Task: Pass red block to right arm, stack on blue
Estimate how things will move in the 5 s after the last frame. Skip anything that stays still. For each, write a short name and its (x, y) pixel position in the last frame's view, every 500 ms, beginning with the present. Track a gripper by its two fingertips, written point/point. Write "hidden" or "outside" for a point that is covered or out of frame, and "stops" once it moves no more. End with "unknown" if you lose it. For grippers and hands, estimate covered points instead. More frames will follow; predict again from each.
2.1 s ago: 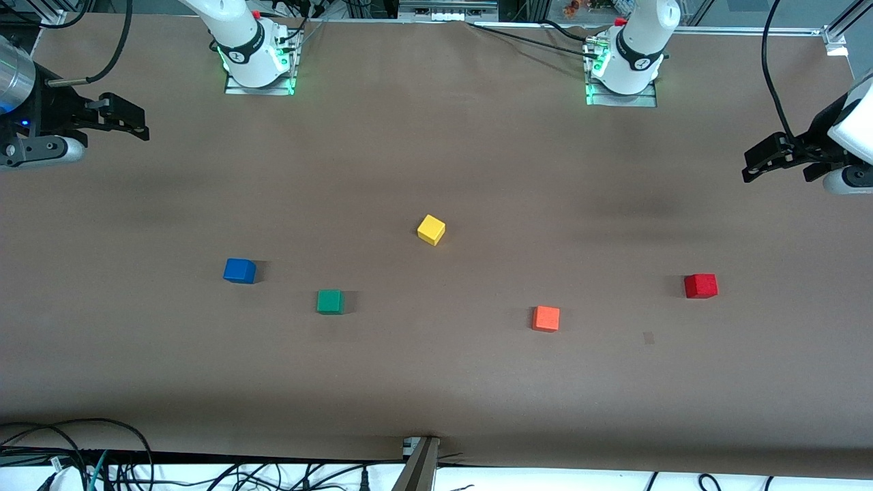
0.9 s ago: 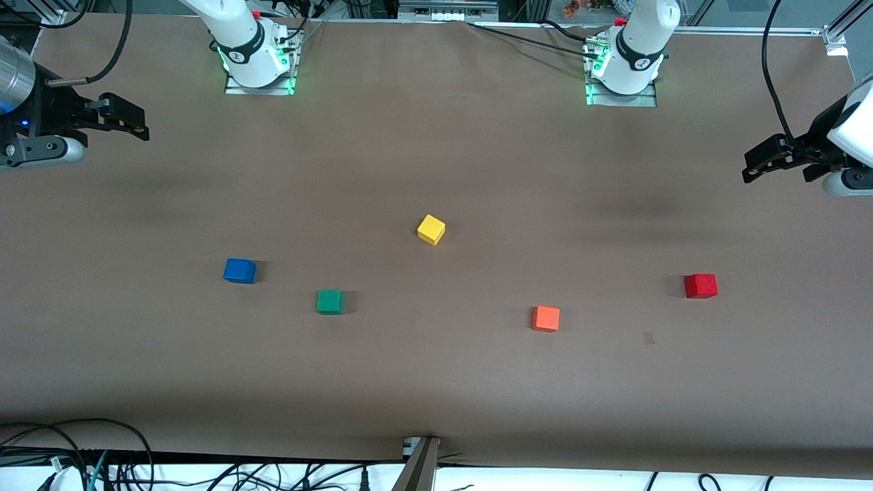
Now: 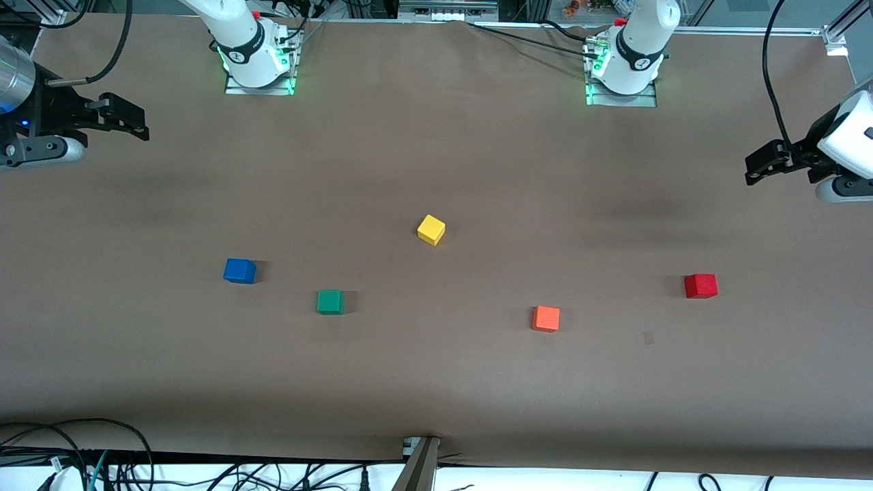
robot's left gripper: (749, 179)/(807, 177) (764, 182)/(825, 180) (802, 178)/(865, 174) (841, 168)/outside outside (856, 236)/outside (802, 263)/(818, 301) (750, 274)/(760, 310) (719, 274)/(726, 309) (708, 276)/(716, 310) (705, 270)/(711, 305)
robot's right gripper: (88, 141)/(144, 135) (88, 141)/(144, 135) (88, 141)/(144, 135) (87, 141)/(143, 135) (86, 141)/(143, 135) (86, 141)/(142, 135) (86, 141)/(142, 135) (86, 141)/(142, 135) (86, 141)/(142, 135) (85, 146)/(141, 140) (105, 161)/(158, 154)

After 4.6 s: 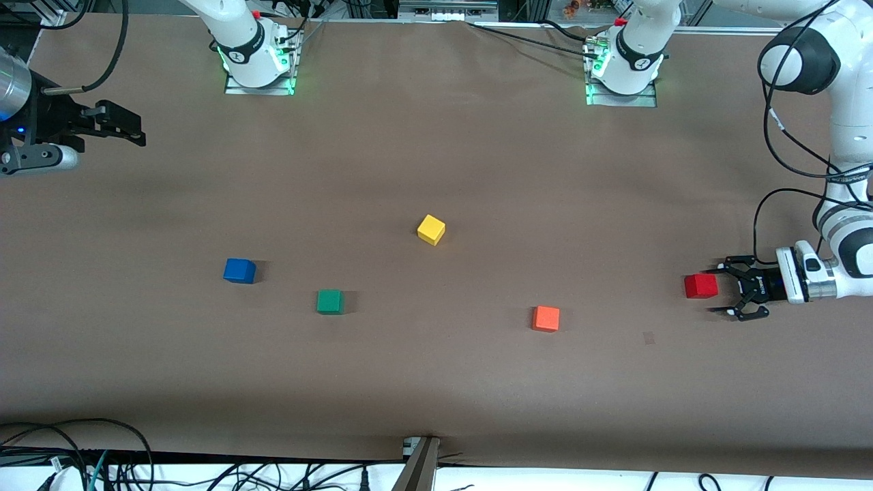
red block: (701, 285) (701, 284) (700, 283) (661, 281) (600, 279) (538, 277) (465, 259) (422, 247) (415, 247) stops
robot's left gripper: (707, 275)/(714, 310) (705, 269)/(711, 304) (698, 271)/(702, 298) (691, 280)/(695, 301) (632, 283)/(632, 305) (544, 268)/(537, 293) (462, 245)/(453, 272) (422, 232)/(413, 260) stops
robot's right gripper: (85, 147)/(141, 141) (111, 163)/(163, 156) (141, 172)/(190, 162) (212, 188)/(248, 173) (273, 205)/(295, 192) (325, 226)/(341, 219) (387, 240)/(407, 234) (403, 237)/(425, 237) (407, 233)/(429, 236) (403, 243)/(424, 247) (414, 246)/(428, 248)

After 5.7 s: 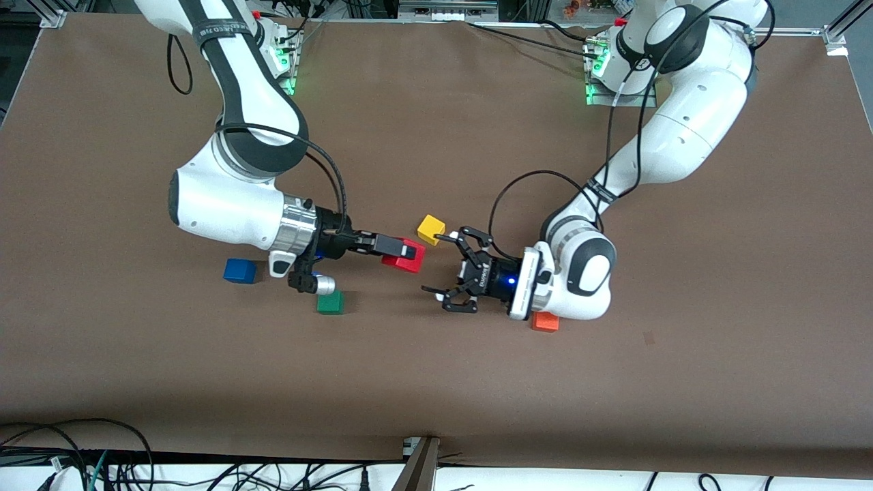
red block: (402, 255) (319, 270) (251, 269) (241, 268) (233, 267) stops
robot's left gripper: (434, 238)/(422, 285) (531, 260)/(521, 306) (638, 251)/(625, 296) (706, 245)/(696, 289) (767, 234)/(765, 283) (790, 209)/(796, 264) (777, 150)/(805, 207) (698, 133)/(750, 164) (720, 165)/(775, 182) (740, 182)/(796, 196) (744, 180)/(801, 183)
robot's right gripper: (401, 252)/(417, 254) (315, 270)/(335, 267) (238, 267)/(261, 261) (210, 266)/(233, 262) (207, 265)/(230, 262) (215, 265)/(237, 264) (215, 266)/(239, 265) (201, 274)/(240, 271) (159, 265)/(202, 262) (122, 223)/(169, 217) (98, 175)/(151, 163)

